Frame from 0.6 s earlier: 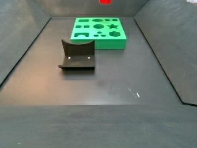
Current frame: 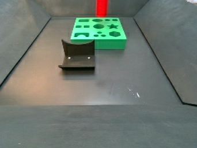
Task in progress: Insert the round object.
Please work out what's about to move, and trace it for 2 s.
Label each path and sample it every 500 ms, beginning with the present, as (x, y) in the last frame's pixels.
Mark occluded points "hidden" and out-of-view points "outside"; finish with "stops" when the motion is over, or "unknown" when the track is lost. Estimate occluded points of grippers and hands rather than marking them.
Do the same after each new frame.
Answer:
red cylinder peg: (102, 7) (99, 12) (99, 14) stops

